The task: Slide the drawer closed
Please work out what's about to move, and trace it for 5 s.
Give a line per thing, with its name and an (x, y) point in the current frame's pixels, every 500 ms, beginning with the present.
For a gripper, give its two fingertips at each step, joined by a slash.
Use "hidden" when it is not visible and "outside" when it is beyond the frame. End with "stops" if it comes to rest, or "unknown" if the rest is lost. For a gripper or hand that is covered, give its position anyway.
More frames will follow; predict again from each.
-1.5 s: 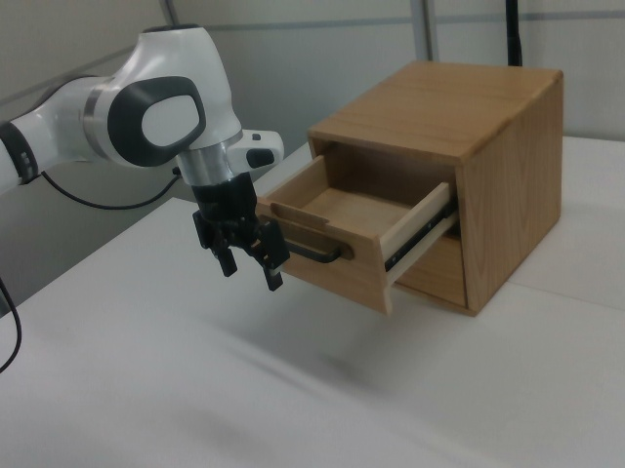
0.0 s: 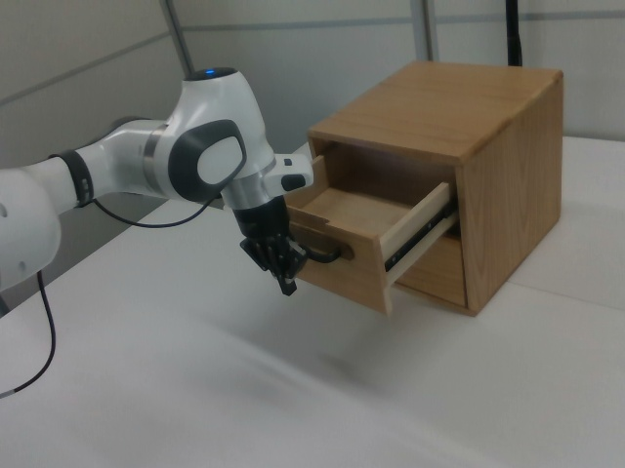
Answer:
wooden drawer with black handle: (355, 230) (365, 219) (372, 209) (378, 201) (384, 192) stops
gripper: (292, 292)/(292, 292) (326, 269)/(325, 269) (355, 233)/(355, 233) (380, 204)/(380, 204) (388, 200)/(388, 200) (382, 217)/(381, 217) (340, 243)/(340, 243) (309, 258)/(291, 255) (315, 269)/(275, 260) (282, 279)/(238, 266) (294, 301)/(251, 284)

